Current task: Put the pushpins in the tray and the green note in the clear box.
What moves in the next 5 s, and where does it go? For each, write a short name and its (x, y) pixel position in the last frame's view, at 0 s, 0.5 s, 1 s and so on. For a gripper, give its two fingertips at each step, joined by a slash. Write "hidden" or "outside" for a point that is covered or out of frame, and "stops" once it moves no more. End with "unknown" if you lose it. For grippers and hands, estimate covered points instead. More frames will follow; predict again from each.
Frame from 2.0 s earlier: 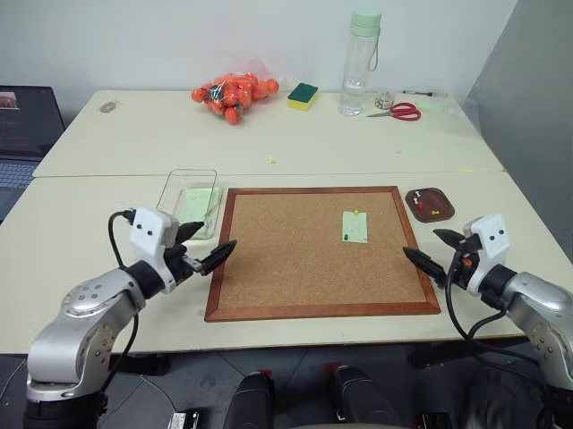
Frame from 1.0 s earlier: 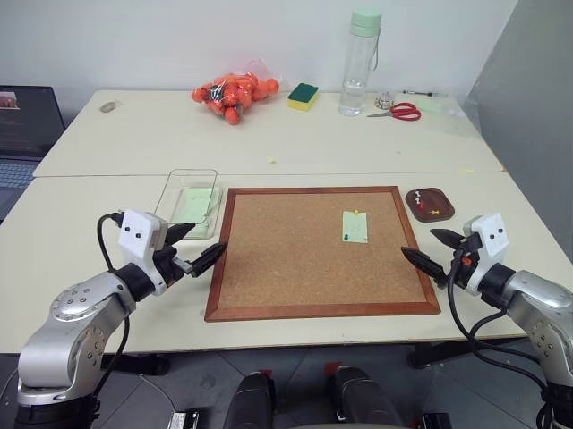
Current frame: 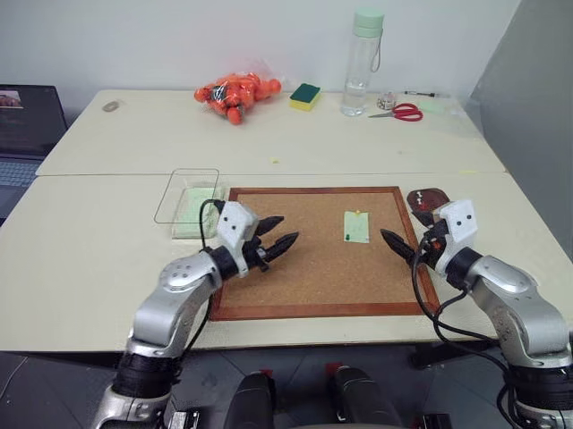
left gripper: (285, 217)/(299, 232) (307, 227)/(309, 230) (318, 237)/(319, 240) stops
right gripper: (381, 229)/(412, 212) (367, 222)/(397, 206) (357, 220)/(387, 207) (356, 217)/(376, 208) (355, 215)/(365, 209) (354, 212)/(356, 209) (352, 199)/(354, 197) (410, 194)/(413, 192) (420, 196)/(430, 194) (412, 196)/(438, 191) (403, 193)/(437, 186)

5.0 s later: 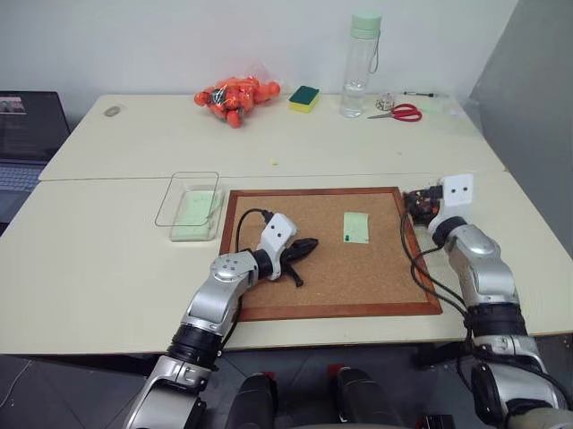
right gripper: (403, 193)/(437, 186) (368, 238)/(389, 223) (354, 248)/(370, 232) (363, 240)/(364, 236) (362, 233)/(364, 230) (361, 229)/(364, 225) (362, 229)/(364, 225) (385, 213)/(388, 210) (427, 206)/(430, 204) (438, 203)/(440, 202) (434, 204)/(450, 200)

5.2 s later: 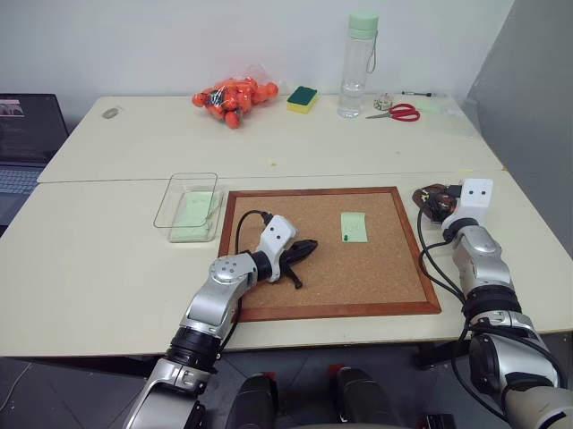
green paper note: (354, 227) (354, 227) (354, 227) (354, 227) (354, 227) (354, 226) (358, 218) (361, 214) (355, 219) (355, 231) (357, 238)
left gripper: (317, 240)/(318, 243) (316, 241)/(317, 244) (317, 242)/(317, 245) (316, 243)/(317, 245) (316, 243)/(317, 246) (317, 243)/(317, 245) (318, 242)/(319, 244) (317, 222)/(320, 235) (325, 211)/(326, 231) (339, 215)/(336, 232) (340, 221)/(337, 230)
right gripper: (432, 205)/(454, 199) (388, 222)/(415, 206) (346, 242)/(368, 219) (335, 243)/(351, 227) (338, 238)/(344, 231) (341, 234)/(343, 232) (345, 225)/(347, 222) (349, 221)/(351, 218) (343, 227)/(345, 225) (335, 234)/(337, 231) (333, 235)/(335, 232)

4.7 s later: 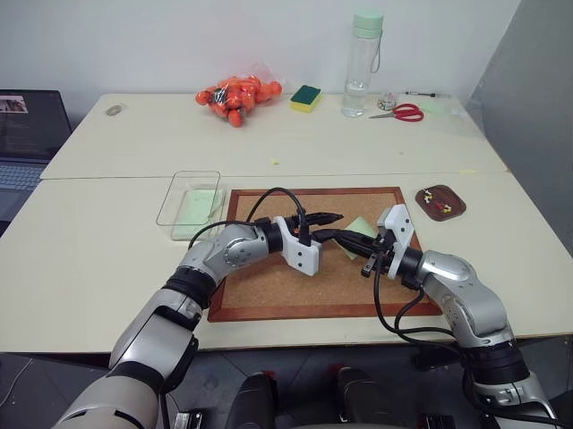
green paper note: (357, 238) (356, 239) (367, 212) (371, 193) (375, 180) (377, 178) (373, 184) (366, 186) (360, 188) (354, 189) (349, 189)
green pushpin: hidden hidden hidden hidden hidden (373, 158) (367, 166) (359, 169) (354, 172) (352, 175) (352, 176)
left gripper: (344, 216)/(339, 232) (338, 224)/(336, 228) (319, 201)/(325, 211) (312, 195)/(327, 209) (324, 198)/(343, 212) (342, 195)/(362, 207) (348, 190)/(370, 201) (347, 188)/(368, 199) (346, 188)/(365, 198) (350, 193)/(358, 195) (348, 193)/(351, 194)
right gripper: (332, 236)/(334, 232) (334, 235)/(335, 232) (349, 203)/(350, 199) (358, 179)/(359, 176) (368, 160)/(371, 157) (374, 154)/(377, 150) (369, 160)/(372, 156) (361, 164)/(365, 160) (356, 166)/(359, 162) (353, 169)/(357, 166) (353, 171)/(357, 167)

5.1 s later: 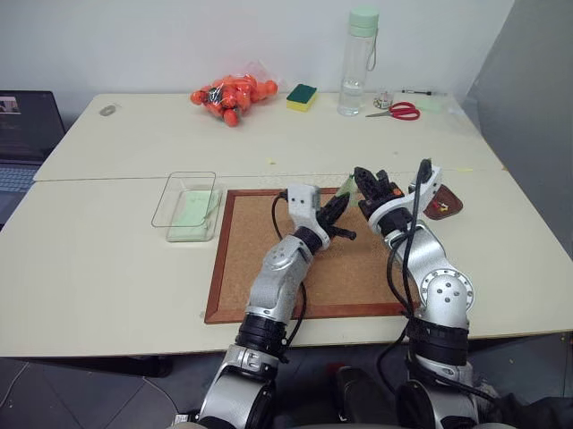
green paper note: (348, 189) (346, 187) (350, 192) (359, 210) (371, 217) (377, 217) (330, 190) (219, 178) (183, 185) (194, 202) (196, 205)
green pushpin: (352, 176) (352, 176) hidden hidden hidden hidden hidden hidden (438, 199) stops
left gripper: (347, 193)/(350, 194) (344, 189)/(346, 190) (346, 194)/(348, 194) (354, 210)/(356, 212) (365, 215)/(367, 218) (372, 215)/(373, 217) (327, 191)/(329, 193) (216, 180)/(219, 180) (167, 182)/(183, 181) (174, 187)/(212, 186) (201, 185)/(241, 187)
right gripper: (354, 171)/(357, 167) (352, 170)/(355, 166) (406, 178)/(409, 175) (431, 183)/(434, 181) (440, 194)/(442, 192) (431, 182)/(461, 185) (376, 207)/(406, 194) (326, 228)/(350, 206) (315, 224)/(339, 201) (319, 217)/(345, 197) (325, 211)/(355, 193)

